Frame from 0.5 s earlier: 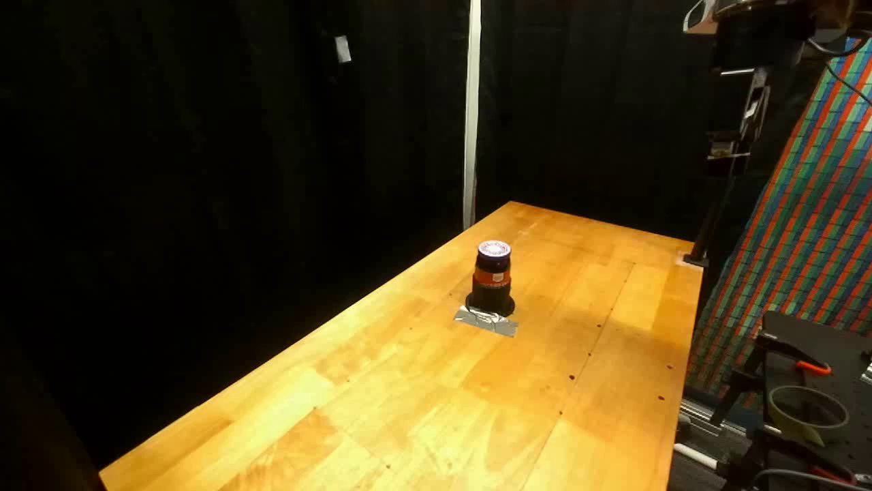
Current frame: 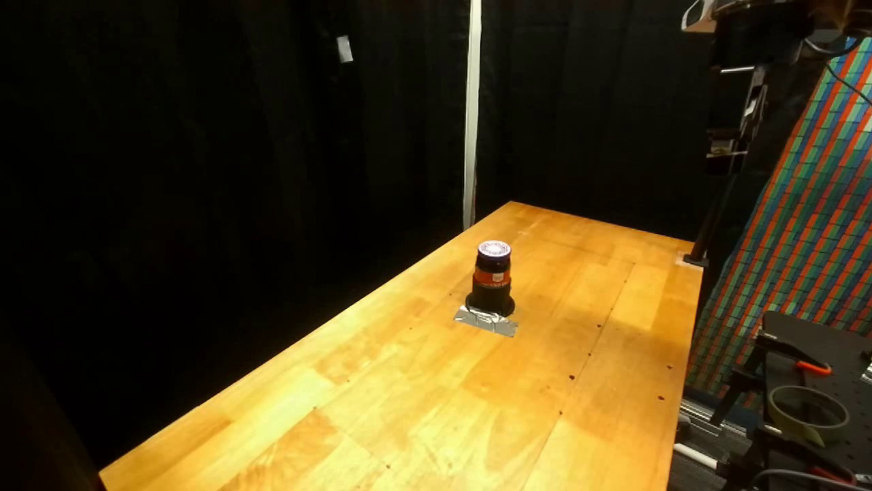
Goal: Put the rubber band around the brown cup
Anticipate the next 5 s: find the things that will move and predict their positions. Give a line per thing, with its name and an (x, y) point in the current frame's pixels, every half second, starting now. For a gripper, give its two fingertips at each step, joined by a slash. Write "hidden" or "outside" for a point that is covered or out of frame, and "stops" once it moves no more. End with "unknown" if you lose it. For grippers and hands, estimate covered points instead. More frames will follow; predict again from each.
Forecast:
thin rubber band: (728, 154) (633, 180) (547, 206) (518, 223) (489, 241) (484, 250) (493, 252) (503, 254) (506, 258) stops
gripper: (726, 173)/(714, 176) (643, 195)/(641, 199) (549, 215)/(537, 221) (503, 225)/(488, 238) (490, 238)/(474, 250) (496, 253)/(481, 265) (505, 259)/(490, 273) (516, 252)/(502, 269) (533, 254)/(520, 272) (524, 264)/(514, 282) (524, 271)/(522, 277)

